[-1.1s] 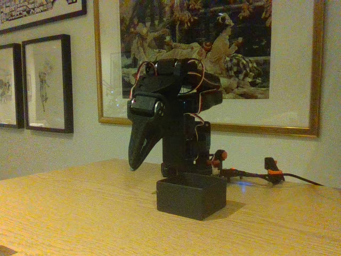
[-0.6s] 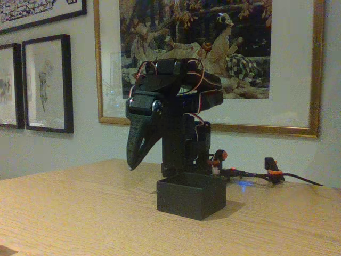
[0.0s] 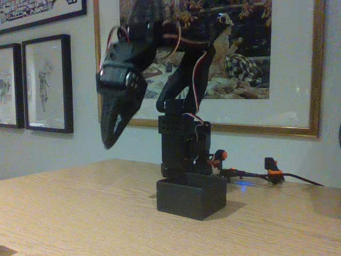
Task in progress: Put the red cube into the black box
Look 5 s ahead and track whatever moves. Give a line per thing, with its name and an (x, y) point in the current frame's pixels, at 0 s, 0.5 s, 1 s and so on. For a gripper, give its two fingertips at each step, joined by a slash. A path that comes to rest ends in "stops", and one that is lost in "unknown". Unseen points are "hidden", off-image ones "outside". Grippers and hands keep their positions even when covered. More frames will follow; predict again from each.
red cube: hidden hidden hidden hidden hidden hidden hidden (13, 207) (53, 145) (134, 122) (188, 131)
black robot gripper: (107, 147)/(109, 148) (103, 139)/(105, 140) (21, 147)/(52, 157) (14, 178)/(33, 187) (6, 210)/(15, 217) (0, 236)/(0, 242) (0, 242)/(1, 245) (11, 219)/(18, 220) (47, 155)/(65, 155) (143, 131)/(137, 130) (202, 142)/(186, 142)

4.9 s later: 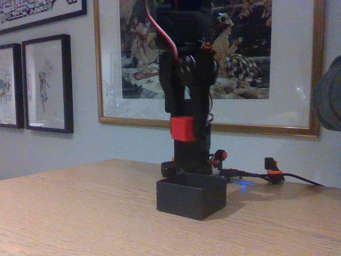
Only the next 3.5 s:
red cube: (184, 129) (203, 142) (191, 165) (194, 190) (199, 194) stops
black robot gripper: (198, 139)/(184, 139) (218, 156)/(195, 153) (207, 176)/(186, 173) (206, 188)/(186, 185) (207, 172)/(186, 170) (151, 126)/(153, 125) (102, 142)/(117, 152) (104, 150)/(119, 163)

